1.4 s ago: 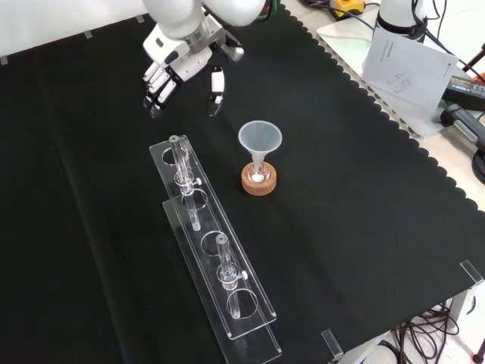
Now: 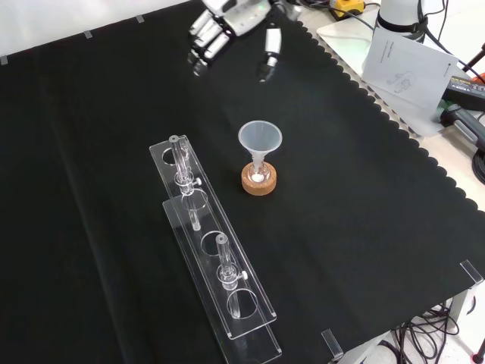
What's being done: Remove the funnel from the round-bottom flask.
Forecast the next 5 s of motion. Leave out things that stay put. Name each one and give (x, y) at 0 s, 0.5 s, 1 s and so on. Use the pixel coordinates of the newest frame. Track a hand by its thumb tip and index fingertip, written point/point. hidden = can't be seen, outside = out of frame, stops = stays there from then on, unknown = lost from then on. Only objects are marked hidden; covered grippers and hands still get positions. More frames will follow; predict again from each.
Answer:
white five-fingered robot hand: (262, 80)/(198, 74) (288, 93)/(220, 91) (307, 107)/(236, 109) (312, 120)/(241, 127) (310, 127)/(242, 135) (301, 136)/(235, 146) (296, 143)/(231, 153) (292, 146)/(229, 157) (287, 147)/(227, 159) (282, 147)/(228, 155) (280, 143)/(228, 147)

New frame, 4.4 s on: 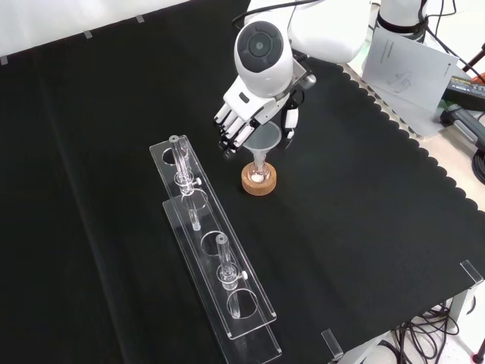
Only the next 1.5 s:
translucent plastic funnel: (260, 142) (259, 138) (261, 129) (262, 118)
white five-fingered robot hand: (283, 147)/(227, 157) (280, 144)/(228, 149) (280, 136)/(228, 140) (283, 127)/(229, 128)

